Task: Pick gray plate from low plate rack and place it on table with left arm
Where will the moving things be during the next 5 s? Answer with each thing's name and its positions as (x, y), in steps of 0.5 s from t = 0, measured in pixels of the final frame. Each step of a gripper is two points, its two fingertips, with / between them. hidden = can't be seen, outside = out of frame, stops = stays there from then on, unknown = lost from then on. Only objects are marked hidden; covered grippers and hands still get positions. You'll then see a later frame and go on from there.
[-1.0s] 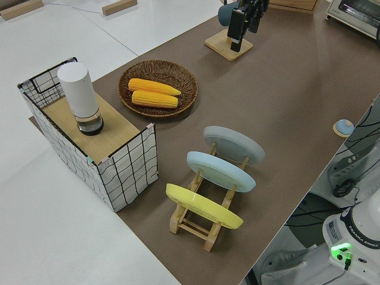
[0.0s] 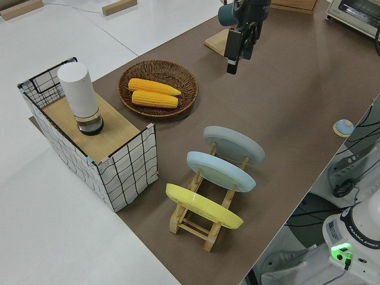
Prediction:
gray plate: (234, 146) (234, 146) (234, 146) (234, 145) (235, 143) (237, 137) (240, 130) (249, 112) (259, 93) (264, 89) (264, 103)
black robot gripper: (231, 73)/(246, 59) (227, 98)/(242, 88) (229, 116)/(240, 108) (231, 132)/(237, 126) (233, 142)/(236, 138) (236, 134)/(239, 129) (239, 125)/(242, 120) (249, 110)/(251, 105) (259, 94)/(260, 90) (264, 93)/(265, 89) (262, 108)/(264, 104)

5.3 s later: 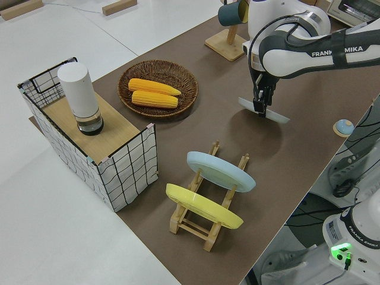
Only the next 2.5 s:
gray plate: (264, 110) (262, 114) (260, 118) (258, 122) stops
black robot gripper: (262, 116)/(263, 112) (256, 102)/(261, 93) (251, 88)/(259, 75) (246, 74)/(257, 56) (242, 58)/(257, 40) (240, 50)/(257, 31)

